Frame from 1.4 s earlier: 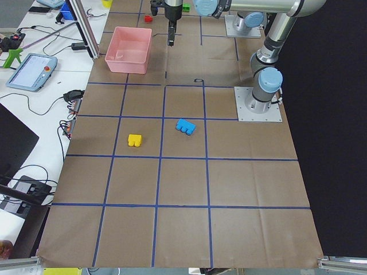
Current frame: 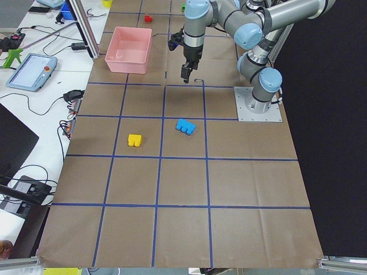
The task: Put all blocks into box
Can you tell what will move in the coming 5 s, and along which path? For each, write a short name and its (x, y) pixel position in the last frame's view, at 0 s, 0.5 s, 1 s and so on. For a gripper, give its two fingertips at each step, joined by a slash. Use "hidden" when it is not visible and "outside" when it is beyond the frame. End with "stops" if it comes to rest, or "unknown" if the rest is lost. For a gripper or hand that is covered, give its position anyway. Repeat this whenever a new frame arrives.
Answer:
robot's left gripper: (186, 81)/(194, 69) (191, 97)/(201, 84) (187, 107)/(196, 94) (184, 118)/(192, 106) (181, 126)/(187, 113) (181, 129)/(187, 118) (181, 130)/(189, 119) (181, 130)/(189, 119) (180, 131)/(189, 120) (181, 130)/(187, 122) (181, 130)/(187, 123)
robot's right gripper: outside outside outside outside outside (183, 4)/outside (184, 7)/(185, 2) stops

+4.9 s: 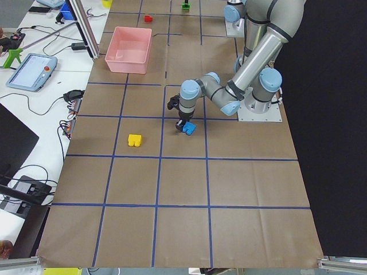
blue block: (185, 127) (181, 128) (168, 118) (155, 107) (145, 95) (140, 81) (138, 70) (137, 60) (132, 57) (126, 59) (122, 61)
green block: (186, 6) hidden hidden hidden hidden (144, 3) hidden hidden hidden hidden (138, 54)
robot's left gripper: (181, 130)/(187, 123) (176, 130)/(182, 123) (162, 123)/(169, 116) (150, 112)/(158, 104) (138, 98)/(144, 90) (133, 84)/(136, 75) (132, 72)/(133, 64) (135, 65)/(134, 57) (132, 53)/(130, 45) (121, 50)/(120, 43) (118, 51)/(117, 41)
robot's right gripper: (187, 8)/(187, 5) outside outside outside (153, 0)/outside (140, 14)/(137, 14) (139, 23)/(135, 23) (139, 17)/(135, 16) (146, 1)/outside outside (152, 6)/outside

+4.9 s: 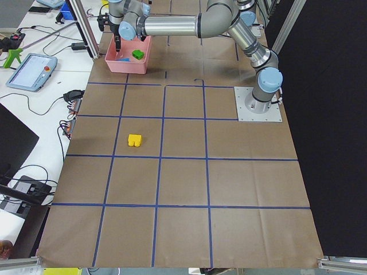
yellow block: (135, 140) (135, 140) (135, 140) (135, 140) (135, 140) (135, 140) (135, 140) (135, 140) (134, 140) (134, 141) (129, 133)
red block: hidden hidden hidden (148, 18) (148, 18) (148, 17) (148, 15) (148, 13) (147, 12) (146, 10) (147, 22)
robot's left gripper: (118, 51)/(117, 42) (117, 52)/(116, 41) (112, 66)/(114, 54) (110, 96)/(117, 82) (123, 128)/(129, 112) (129, 141)/(133, 125) (133, 143)/(134, 127) (136, 146)/(138, 131) (137, 149)/(138, 134) (136, 148)/(137, 137) (135, 146)/(136, 137)
robot's right gripper: (150, 4)/outside (156, 13)/(155, 6) (153, 16)/(152, 9) (151, 20)/(151, 13) (149, 22)/(149, 16) (148, 23)/(148, 17) (148, 21)/(148, 18) (148, 14)/(148, 11) (155, 6)/(154, 4) (147, 11)/(148, 10) (137, 29)/(138, 28)

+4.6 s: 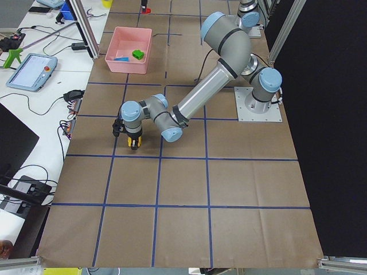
yellow block: (134, 141) (129, 132) (123, 124) (116, 98) (111, 78) hidden hidden hidden hidden hidden hidden
red block: (146, 10) (147, 23) (147, 36) hidden hidden hidden hidden (147, 42) stops
robot's left gripper: (136, 147)/(137, 138) (134, 146)/(135, 137) (127, 137)/(129, 127) (115, 109)/(118, 100) (114, 72)/(116, 64) (120, 54)/(119, 47) (124, 53)/(123, 45) (123, 51)/(122, 40) (126, 46)/(127, 34) (150, 45)/(152, 33) (167, 46)/(171, 34)
robot's right gripper: (145, 12)/(146, 11) (136, 32)/(137, 30) (136, 36)/(138, 34) (142, 28)/(145, 24) (157, 10)/(157, 4) outside outside outside outside stops

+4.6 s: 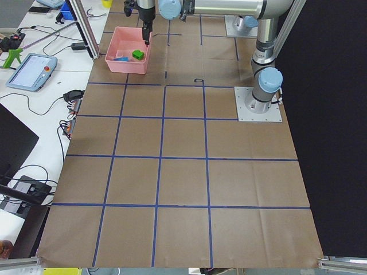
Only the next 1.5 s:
robot's left gripper: (153, 45)/(156, 33) (168, 46)/(171, 34) stops

